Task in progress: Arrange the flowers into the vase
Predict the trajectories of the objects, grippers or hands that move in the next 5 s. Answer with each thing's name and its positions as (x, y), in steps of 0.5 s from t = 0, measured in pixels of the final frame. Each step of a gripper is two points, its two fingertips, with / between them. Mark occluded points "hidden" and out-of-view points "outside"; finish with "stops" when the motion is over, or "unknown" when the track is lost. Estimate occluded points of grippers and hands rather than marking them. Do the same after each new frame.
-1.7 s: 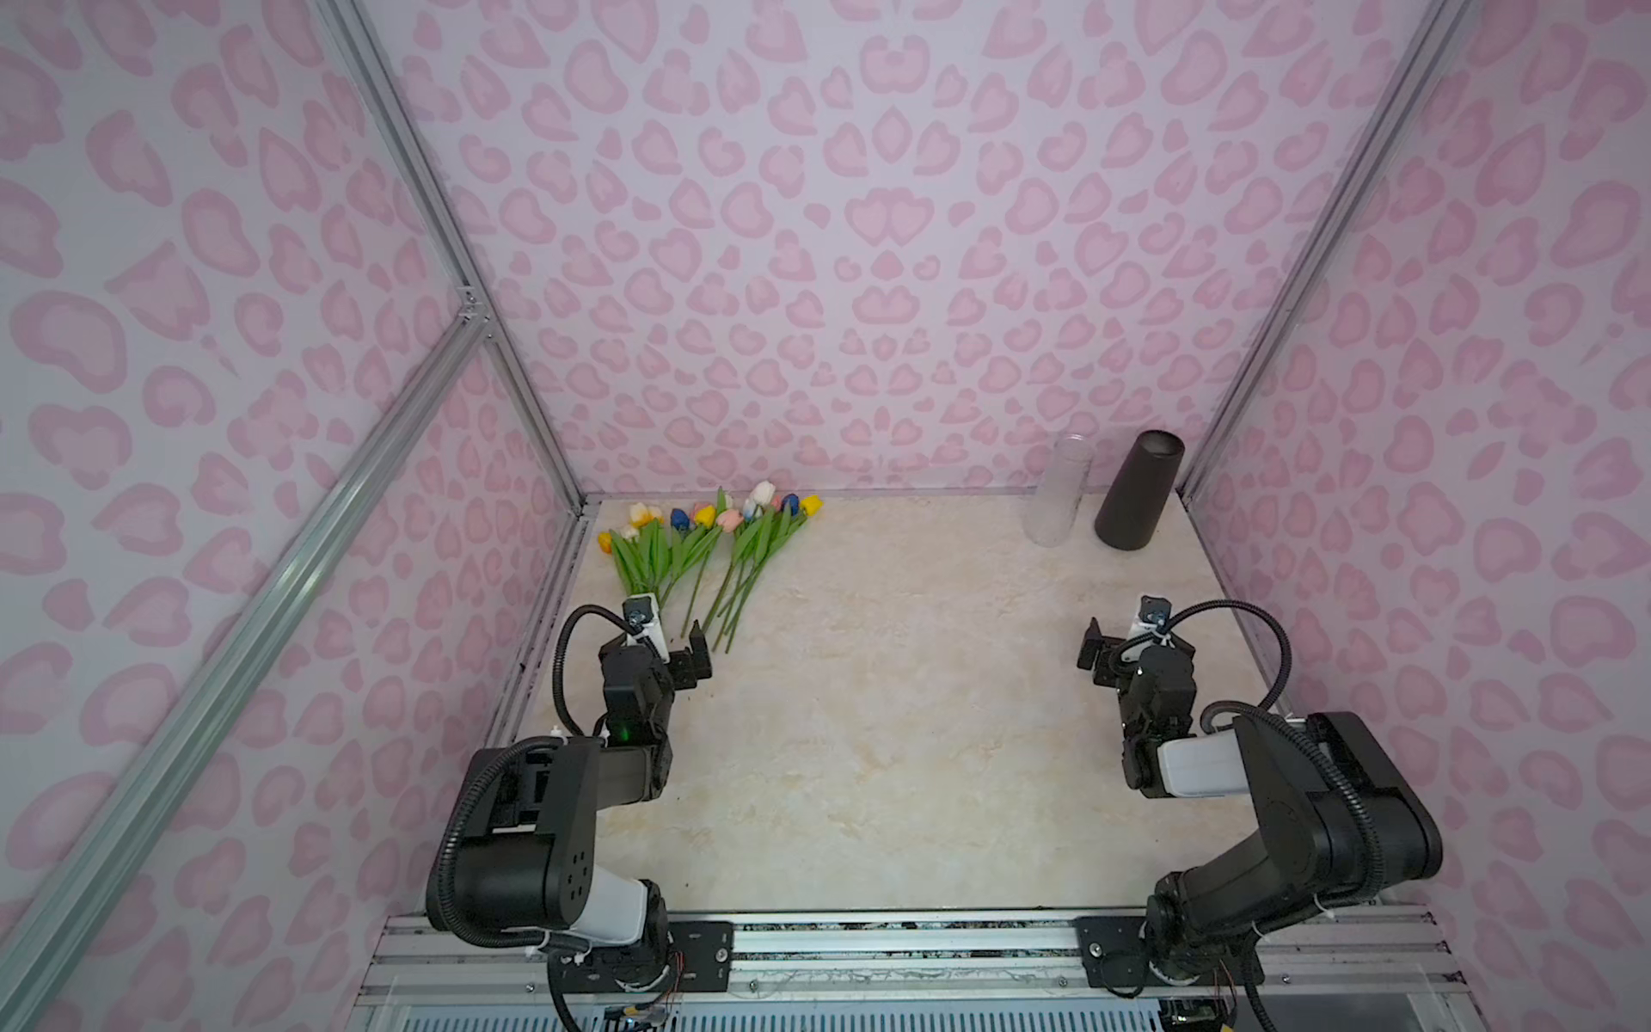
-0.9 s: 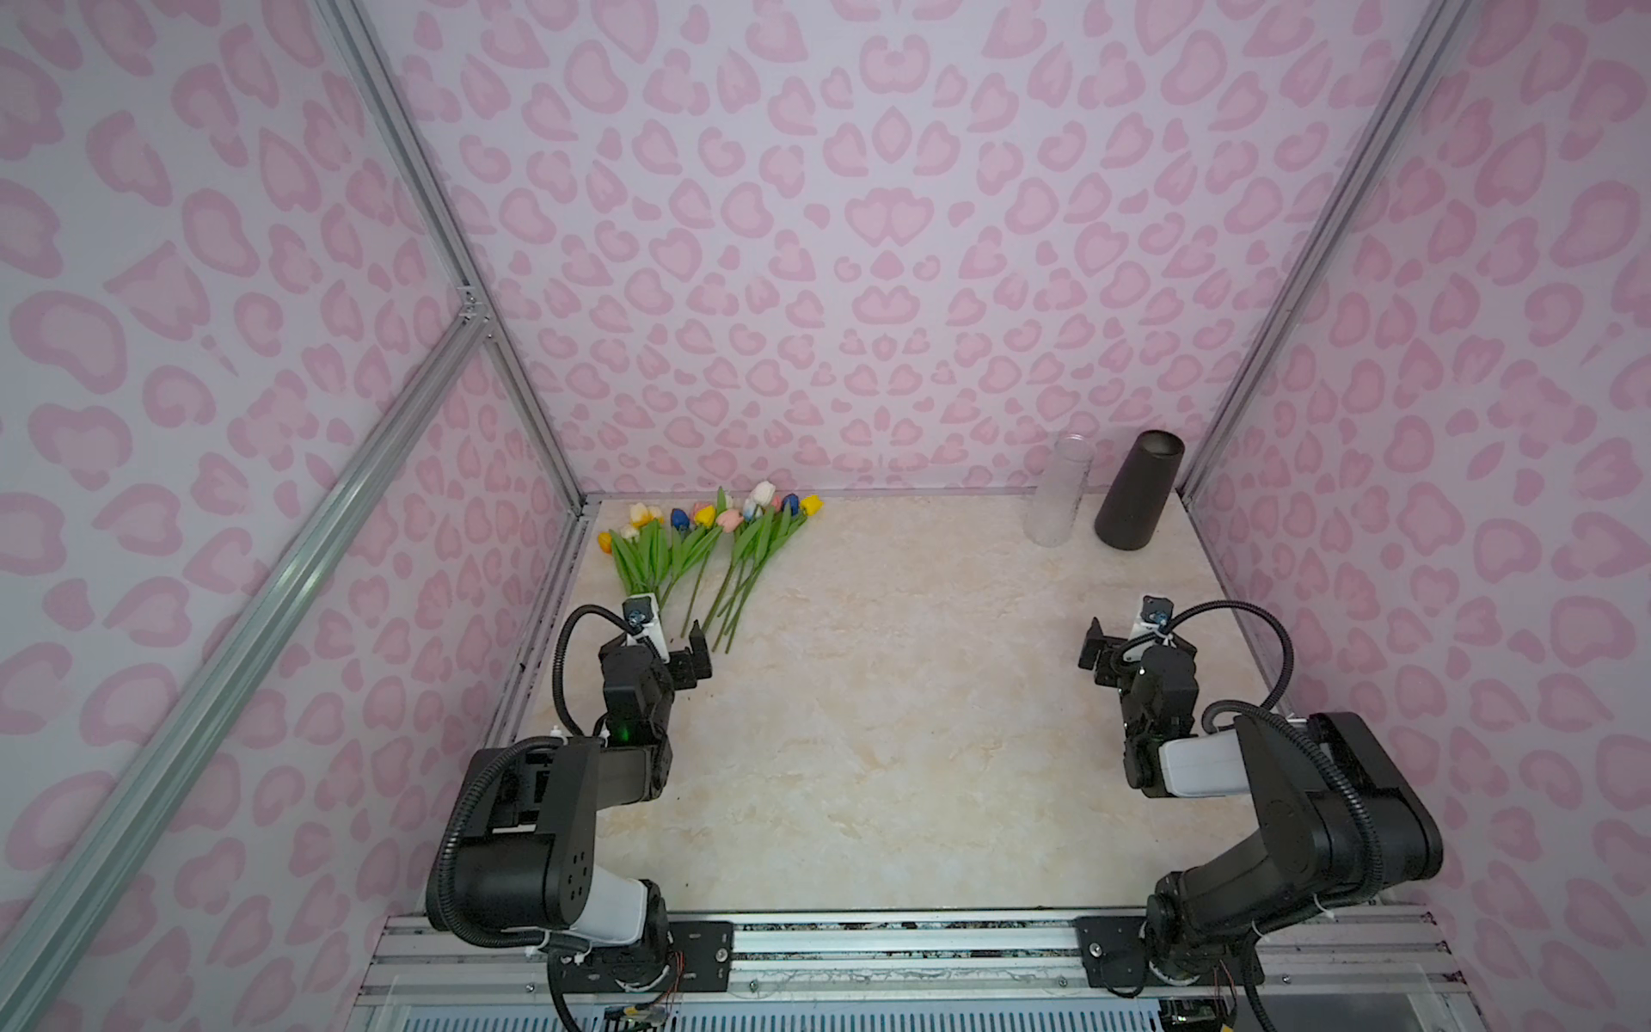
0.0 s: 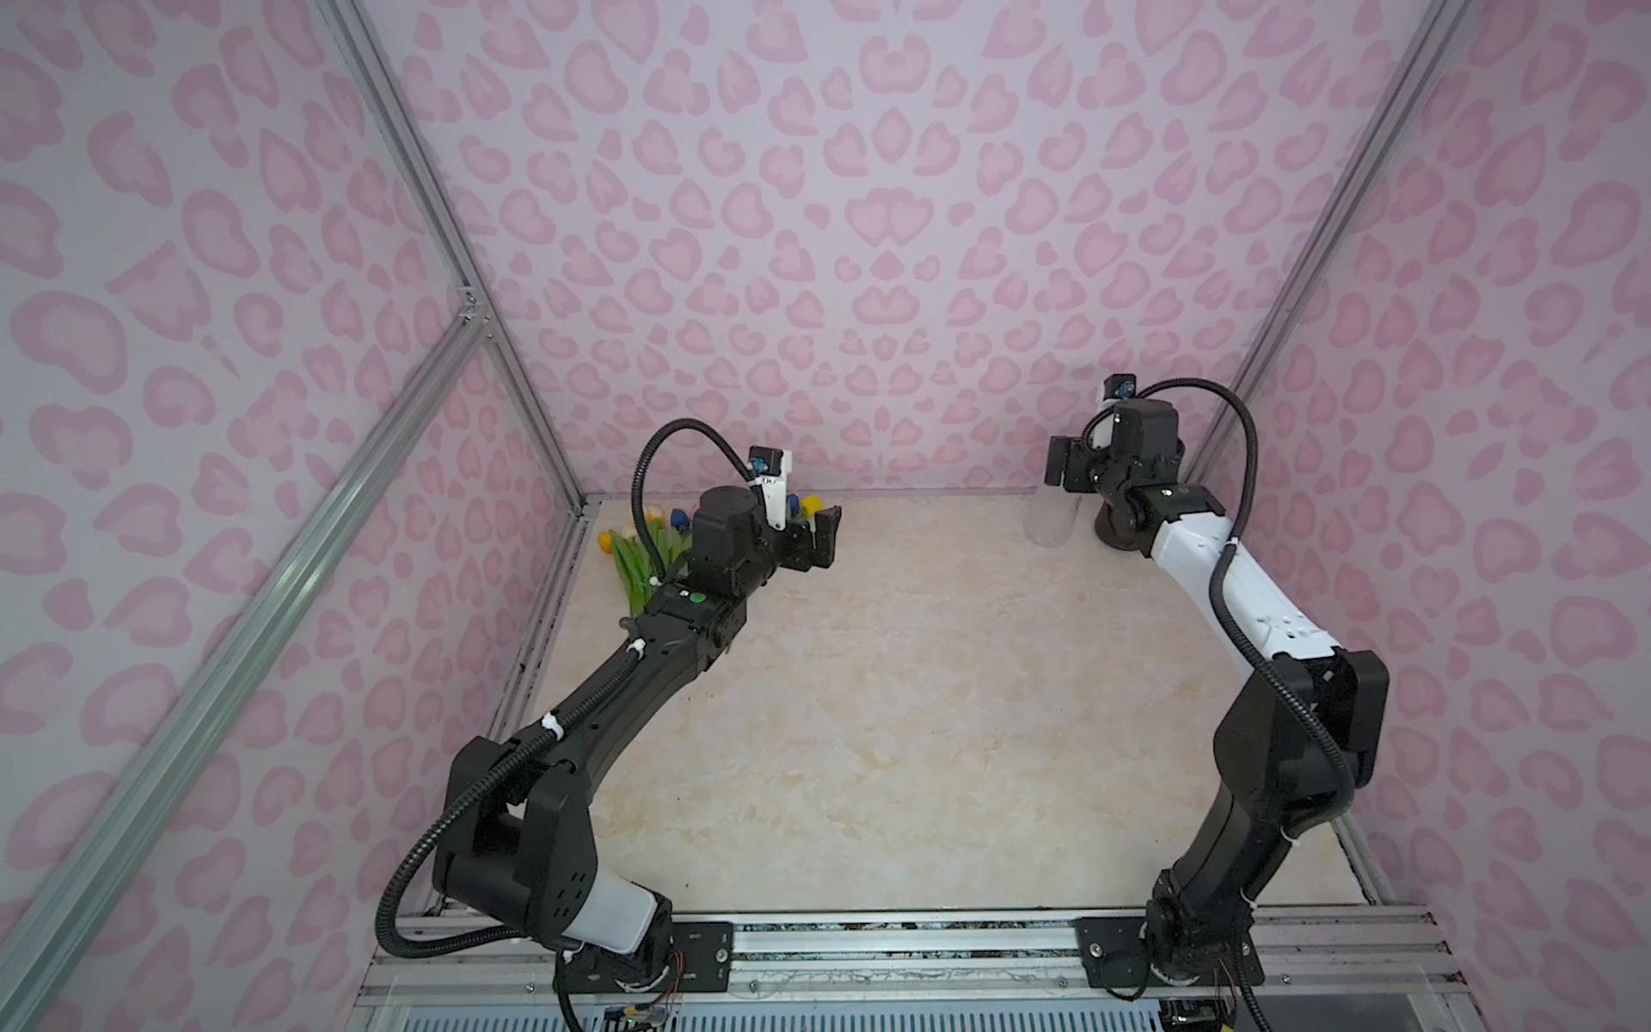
clear glass vase: (1058, 488) (1058, 488) (1058, 488) (1058, 488) (1058, 488) (1052, 493) (989, 525) (915, 562) (891, 578) stops
robot's left gripper: (775, 498)/(837, 510) (768, 524)/(831, 537) (770, 519)/(832, 533) (769, 520)/(831, 534) (761, 531)/(825, 545) (742, 539)/(808, 550) (712, 553)/(779, 555) (679, 573)/(745, 568) stops
robot's right gripper: (1053, 447)/(1119, 448) (1047, 464)/(1108, 466) (1038, 461)/(1097, 463) (1044, 447)/(1091, 450) (1041, 441)/(1078, 442) (1032, 450)/(1070, 449) (982, 480)/(1019, 472) (864, 528)/(899, 509) (850, 546)/(884, 526) (850, 551)/(895, 524) (856, 547)/(909, 513)

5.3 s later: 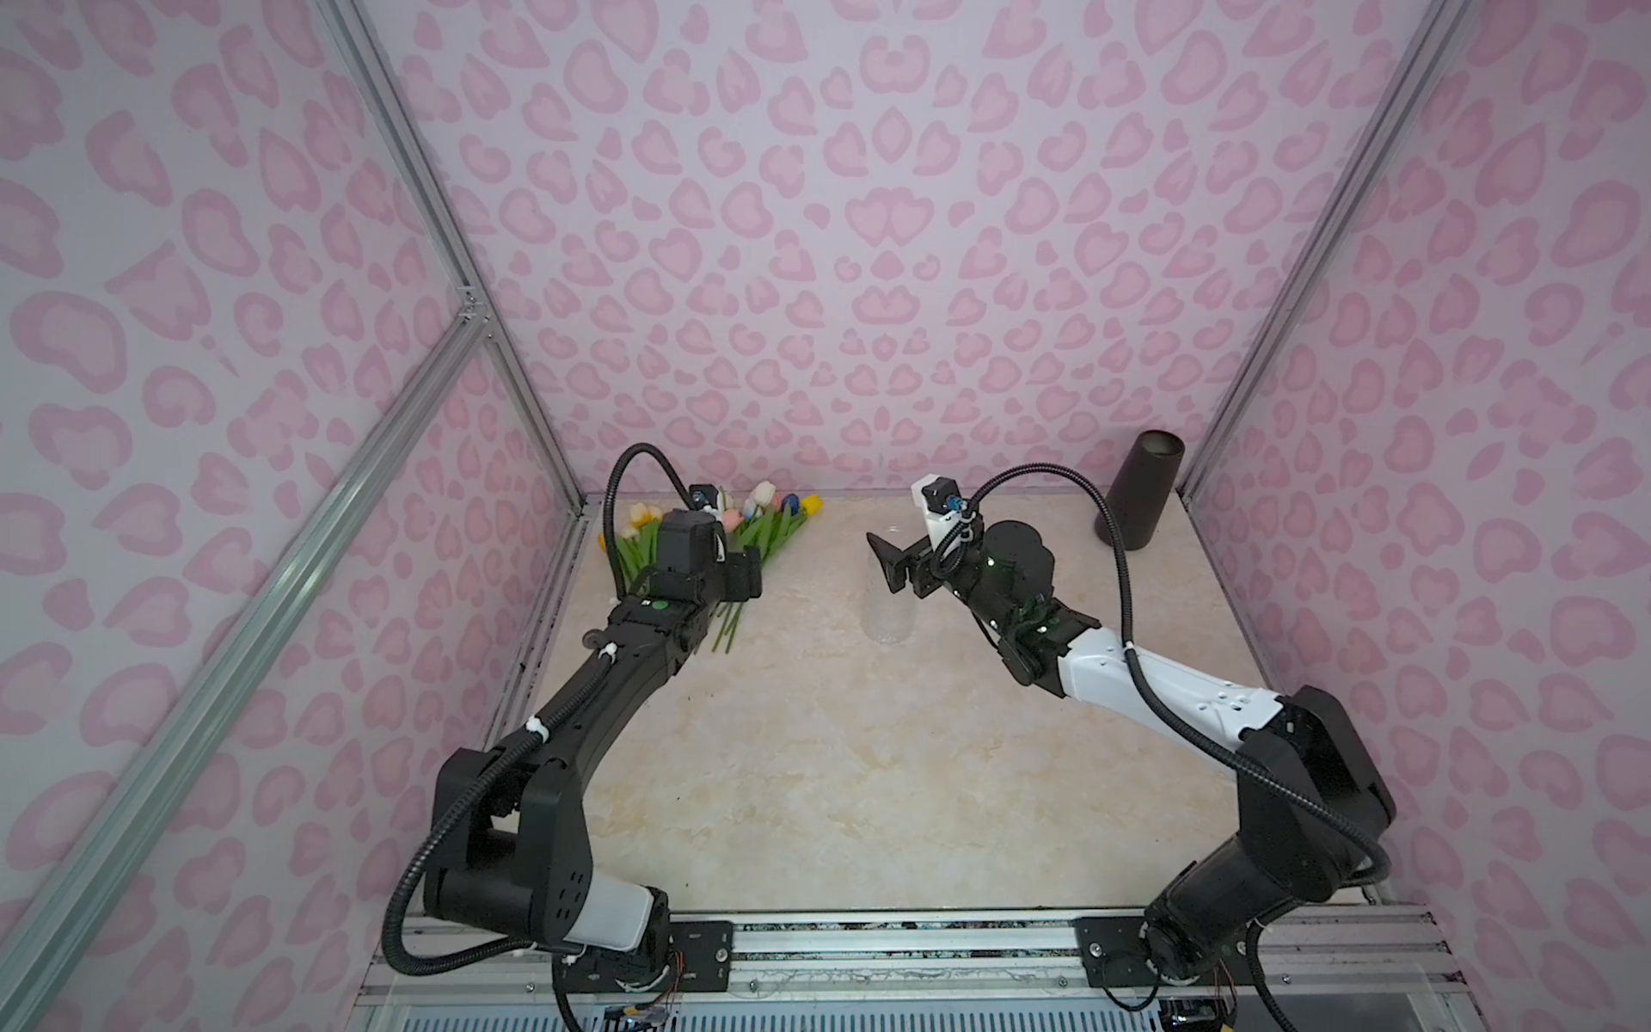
white tulip: (743, 555) (743, 555) (743, 555) (743, 555) (746, 555) (744, 568) (743, 577) (743, 580) (741, 576) (750, 577) (785, 490)
robot's left gripper: (699, 553)/(753, 554) (717, 554)/(738, 556) (723, 558)/(745, 563) (726, 568)/(745, 573) (734, 571)/(739, 573) (734, 567)/(740, 569) (739, 582)/(740, 582) (741, 577)/(748, 578) (743, 576)/(745, 577) (751, 579)/(753, 579) (784, 482)/(787, 482)
robot's right gripper: (870, 535)/(926, 499) (943, 602)/(997, 565) (924, 651)/(973, 607) (924, 661)/(972, 616) (927, 657)/(977, 612) (930, 656)/(982, 612) stops

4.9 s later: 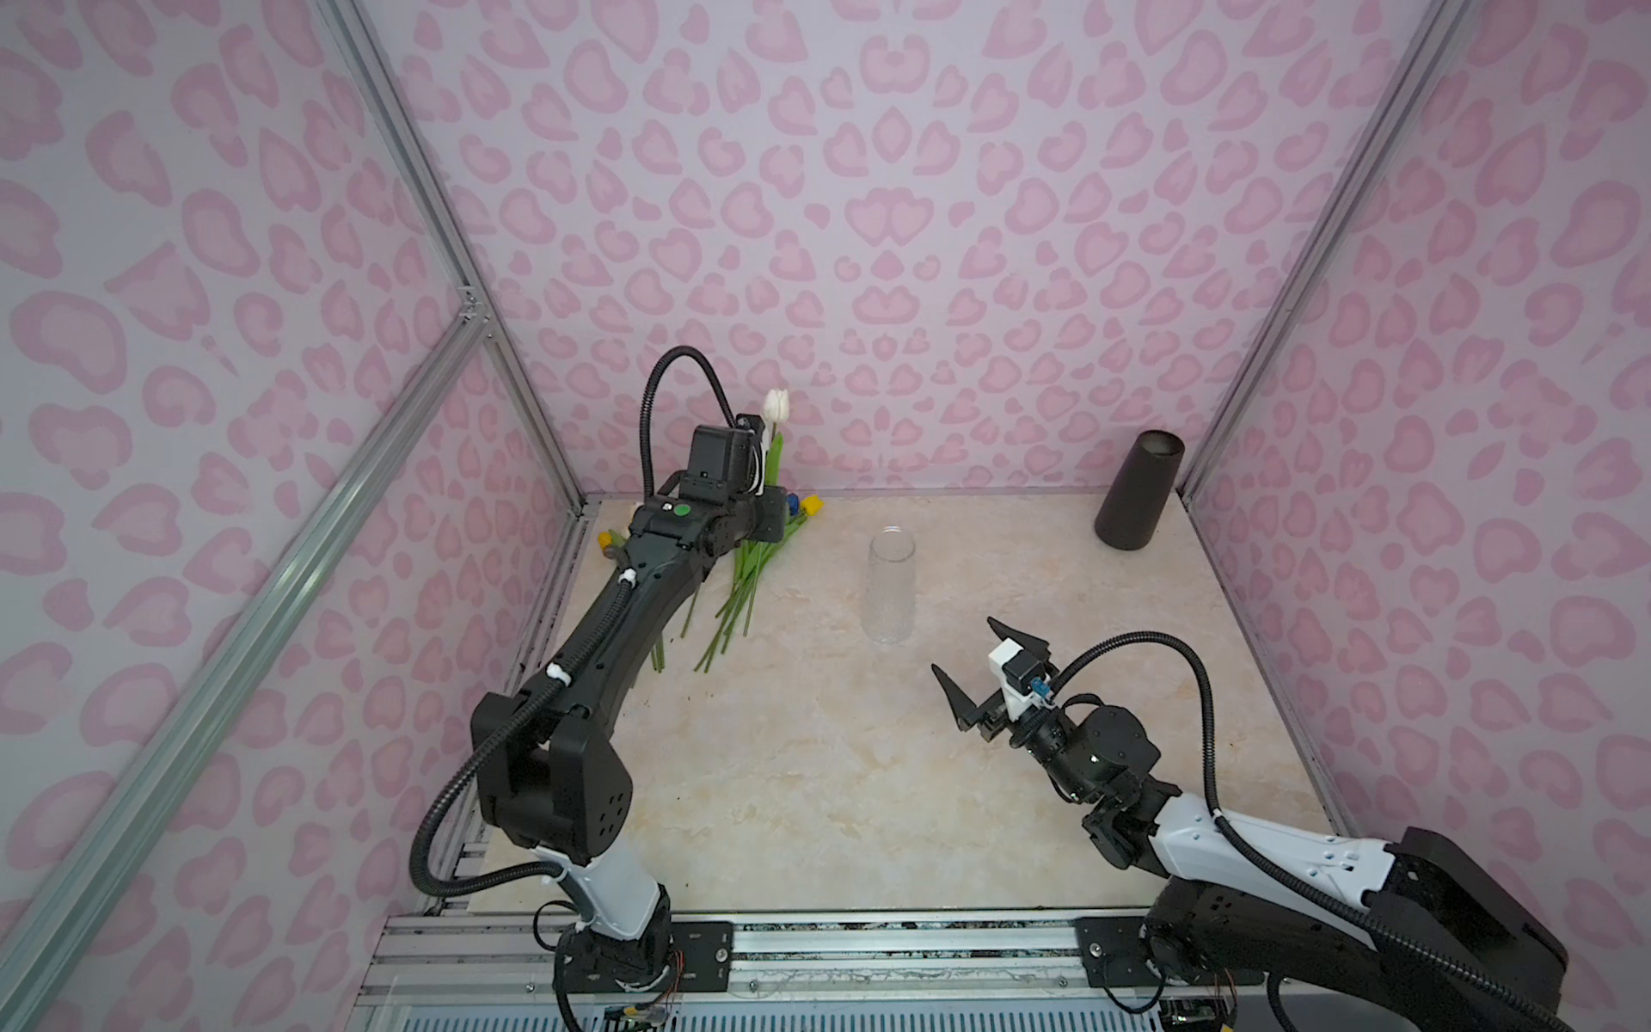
white tulip: (764, 508) (869, 415) (911, 423) (905, 462) (900, 501) (899, 525) (902, 540) (905, 554) stops
robot's left gripper: (767, 503)/(769, 503) (869, 426)/(871, 427) (909, 429)/(911, 430) (901, 480)/(903, 481) (896, 514)/(897, 515) (890, 531)/(905, 539) (876, 537)/(896, 550) (865, 529)/(887, 544) (742, 547)/(767, 554) (687, 583)/(710, 582) (681, 587)/(705, 587)

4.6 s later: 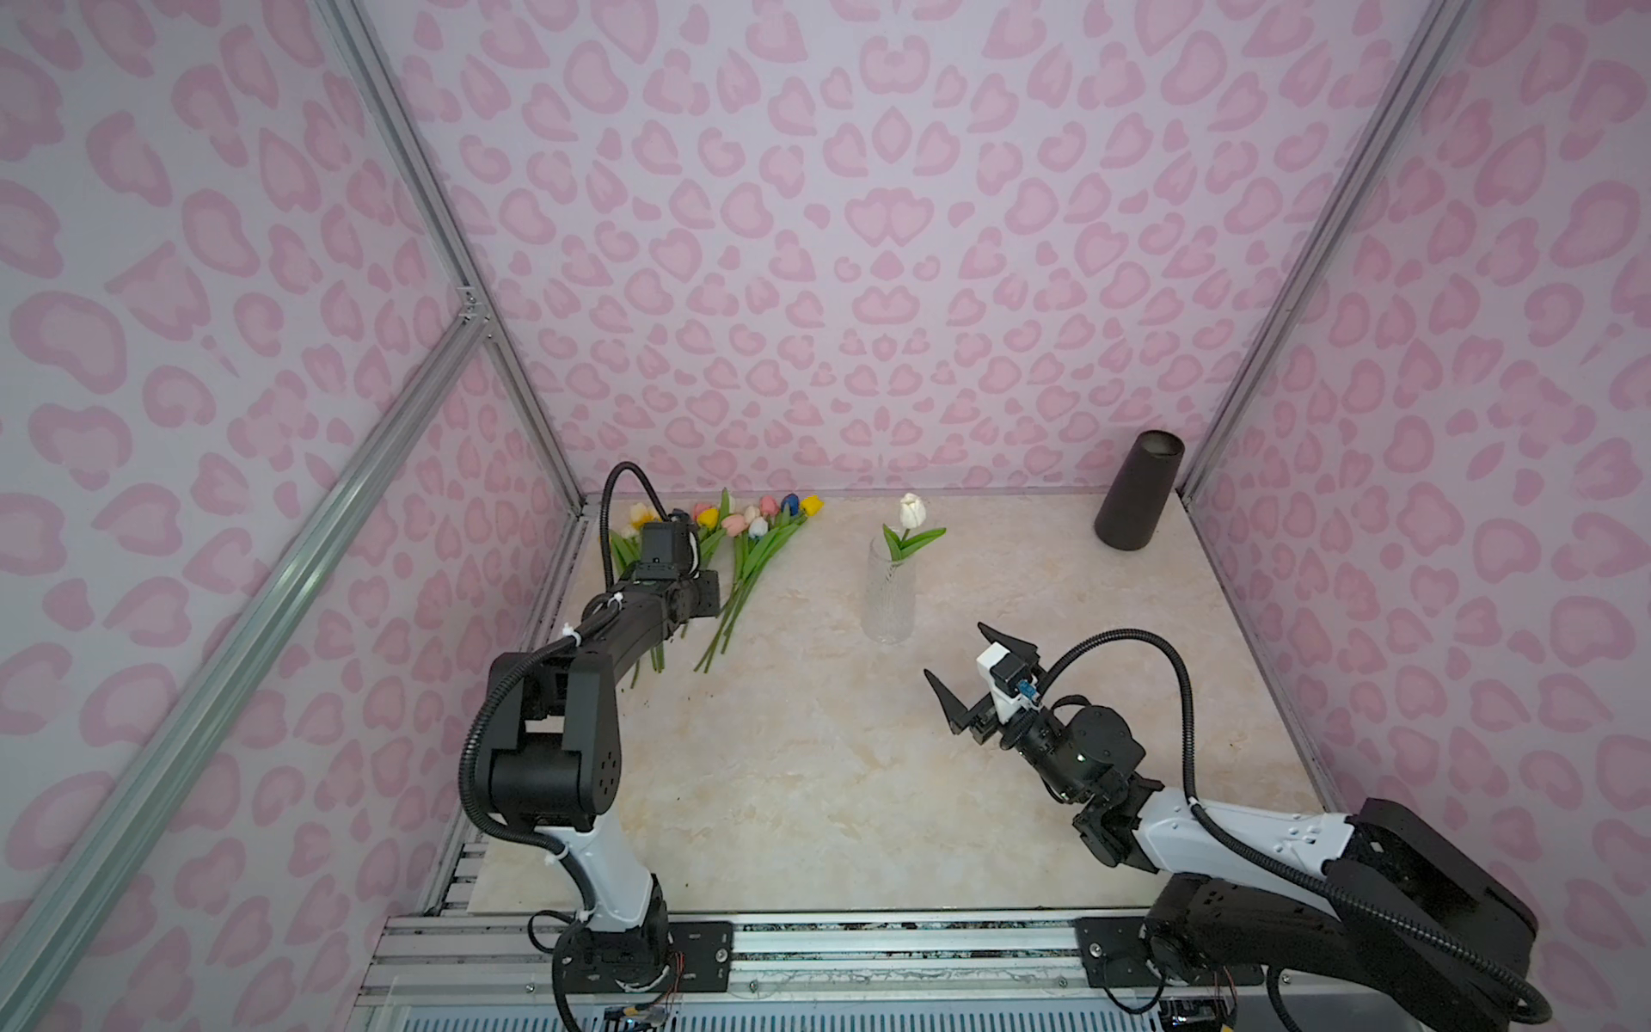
cream white tulip: (707, 557) (707, 557) (707, 557) (708, 559) (709, 560) (710, 560) (714, 557) (719, 540) (718, 527) (724, 559) (743, 545)
robot's left gripper: (685, 590)/(707, 589) (683, 587)/(707, 587) (692, 595)/(708, 596) (702, 578)/(704, 578) (700, 573)/(714, 574) (700, 574)/(718, 576) (711, 583)/(713, 583) (714, 556)/(716, 556) (709, 550)/(711, 550) (723, 584)/(725, 584) (741, 576)/(743, 577)

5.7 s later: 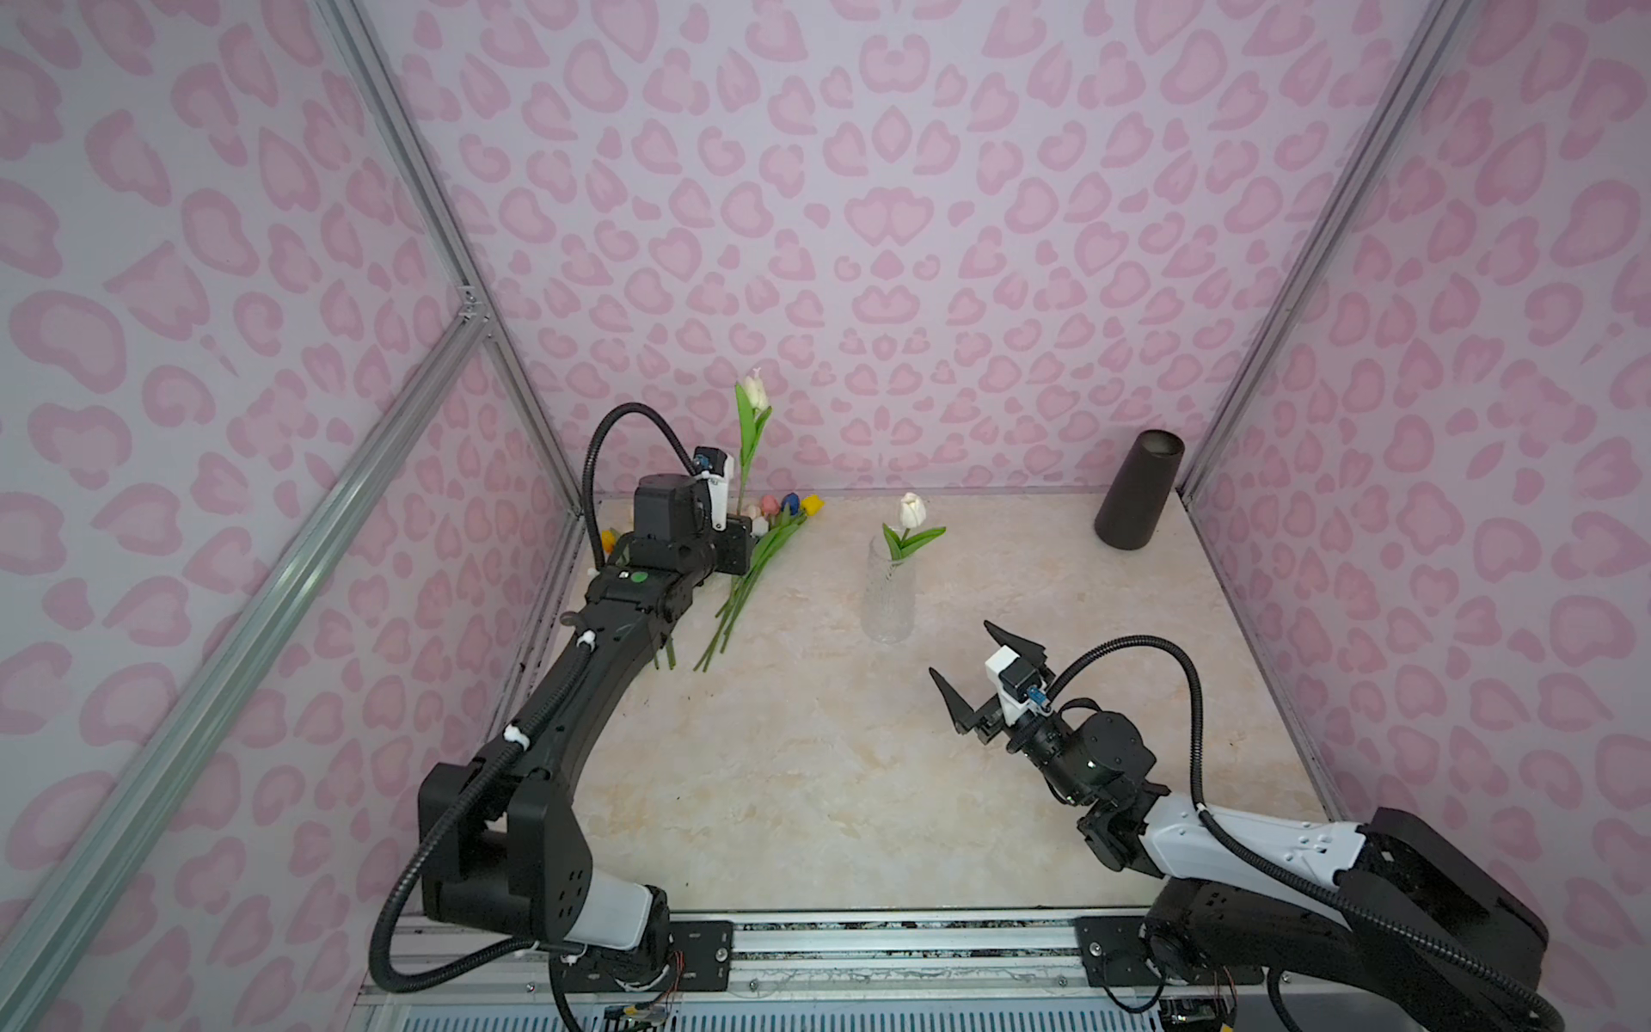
cream white tulip: (748, 475) (789, 459) (860, 431) (878, 423) (888, 440) (887, 467) (887, 473) (895, 484) (881, 484) (879, 514) (879, 542)
robot's left gripper: (741, 521)/(743, 522) (804, 532)/(806, 533) (863, 480)/(865, 481) (881, 471)/(883, 472) (891, 484)/(893, 485) (886, 506)/(896, 513) (883, 514)/(895, 523) (899, 522)/(907, 529) (888, 519)/(909, 536) (889, 521)/(900, 529) (877, 511)/(901, 530)

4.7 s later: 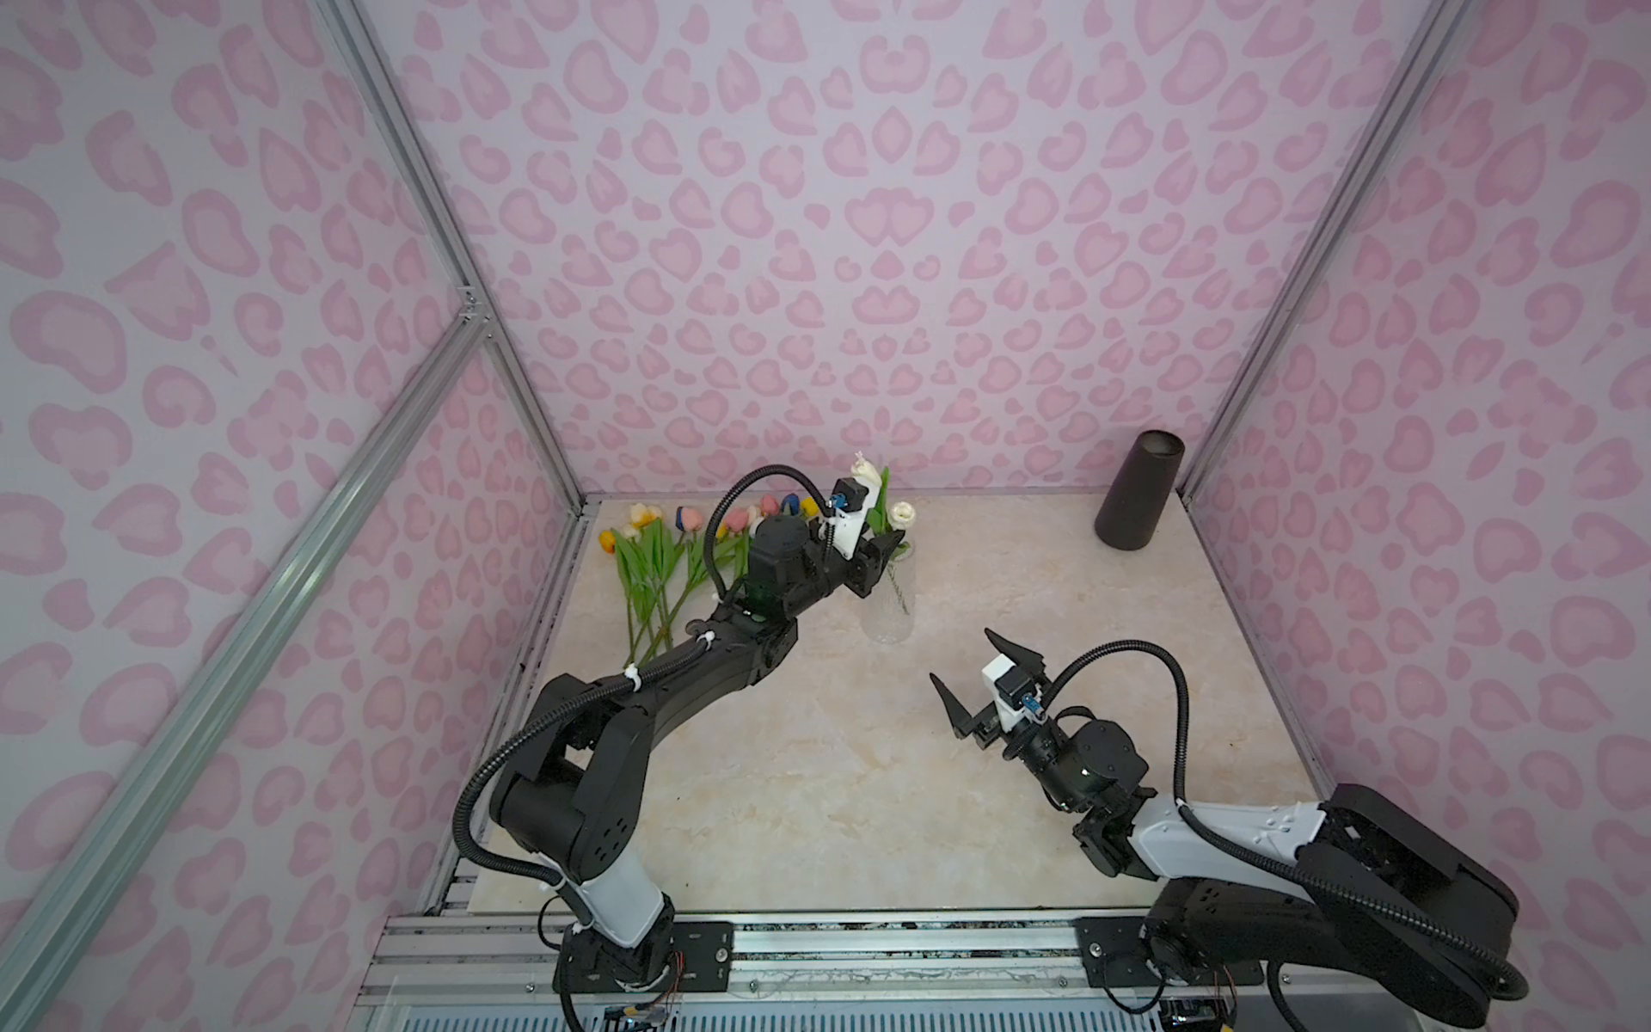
coral pink tulip: (740, 578) (740, 578) (740, 578) (740, 578) (740, 578) (740, 578) (740, 578) (740, 578) (738, 566) (746, 521) (798, 482)
robot's left gripper: (882, 515)/(905, 532) (860, 513)/(888, 534) (860, 498)/(893, 524) (834, 493)/(884, 528) (720, 533)/(772, 544) (721, 584)/(746, 585) (729, 597)/(746, 599) (736, 603)/(742, 603) (732, 586)/(733, 586) (732, 555)/(734, 555) (762, 541)/(764, 542)
robot's right gripper: (933, 674)/(984, 633) (933, 675)/(984, 634) (931, 675)/(982, 634) (930, 676)/(980, 635) (921, 652)/(973, 608) (851, 634)/(875, 607) (823, 661)/(848, 626) (824, 675)/(850, 634) (823, 679)/(853, 634) (823, 681)/(855, 634) (853, 649)/(895, 606)

